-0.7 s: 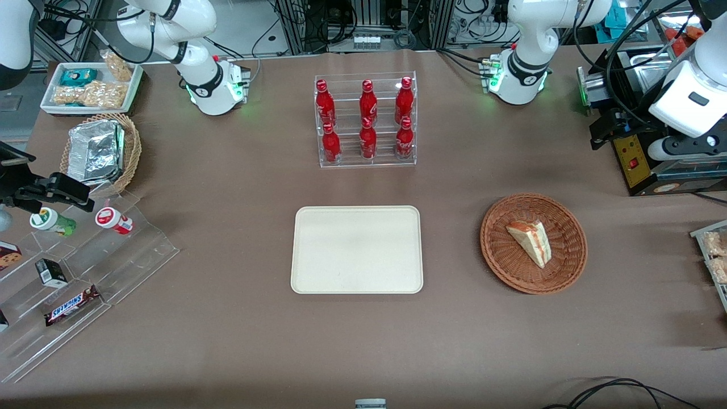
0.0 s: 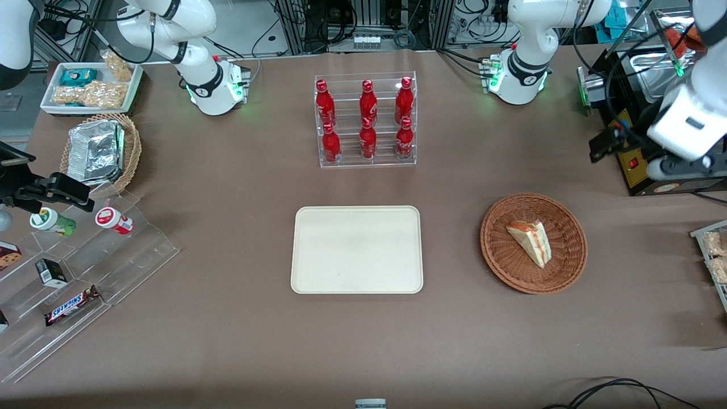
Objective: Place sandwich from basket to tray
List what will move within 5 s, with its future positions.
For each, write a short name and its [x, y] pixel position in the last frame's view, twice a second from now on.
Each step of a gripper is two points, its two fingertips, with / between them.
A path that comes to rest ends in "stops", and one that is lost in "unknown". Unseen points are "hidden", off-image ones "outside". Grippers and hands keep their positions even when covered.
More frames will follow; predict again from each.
triangular sandwich: [530, 242] [530, 242] [530, 242] [530, 242] [530, 242] [495, 239] [451, 235] [406, 231] [388, 237] [375, 244] [371, 245]
gripper: [593, 160]/[640, 156] [569, 209]/[607, 199] [546, 239]/[573, 220] [531, 243]/[552, 222] [522, 240]/[542, 222] [532, 236]/[540, 230] [497, 230]/[501, 228] [411, 209]/[416, 209] [382, 221]/[386, 221] [374, 230]/[378, 229] [371, 231]/[378, 230]

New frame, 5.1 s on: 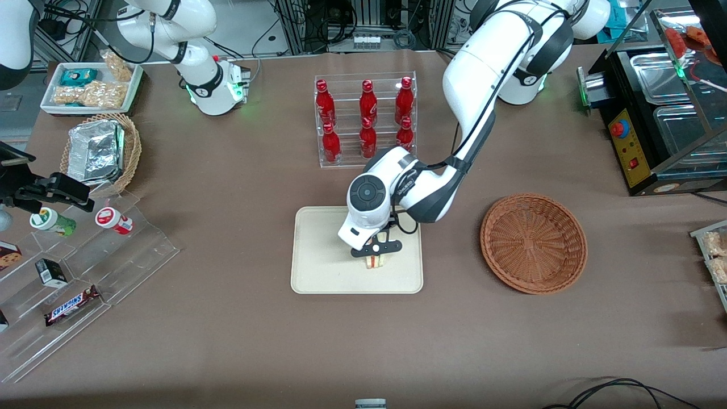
gripper: [368, 231]/[380, 230] [361, 237]/[392, 231] [403, 225]/[440, 214] [528, 183]/[568, 171] [639, 164]/[678, 152] [629, 149]/[676, 142] [608, 140]/[657, 135] [625, 140]/[672, 133] [609, 143]/[657, 138] [588, 142]/[638, 139] [588, 141]/[638, 139]

